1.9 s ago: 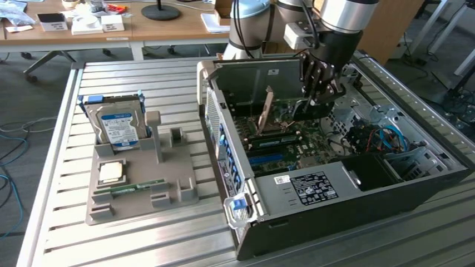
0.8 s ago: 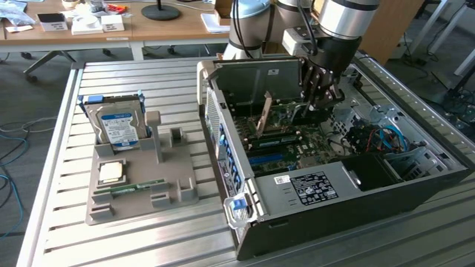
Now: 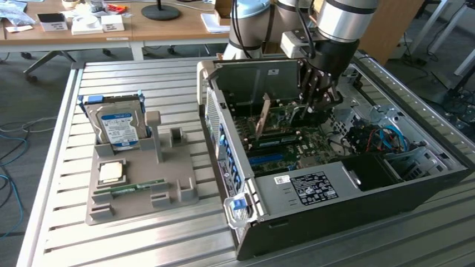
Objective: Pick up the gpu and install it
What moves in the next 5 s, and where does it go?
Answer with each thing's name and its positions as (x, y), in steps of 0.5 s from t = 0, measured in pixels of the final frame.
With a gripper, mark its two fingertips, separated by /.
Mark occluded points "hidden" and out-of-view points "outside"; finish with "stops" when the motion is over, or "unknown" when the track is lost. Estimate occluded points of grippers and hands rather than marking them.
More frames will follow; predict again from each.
graphics card with metal bracket: (293, 119) (292, 120) (290, 122) (289, 123) (287, 125) (286, 126) (285, 127) (284, 128) stops
gripper: (303, 110)/(306, 115) (302, 112)/(305, 117) (301, 112)/(304, 118) (299, 114)/(303, 120) (298, 116)/(301, 121) (296, 116)/(300, 122) (295, 117)/(298, 123) (295, 119)/(298, 124) stops

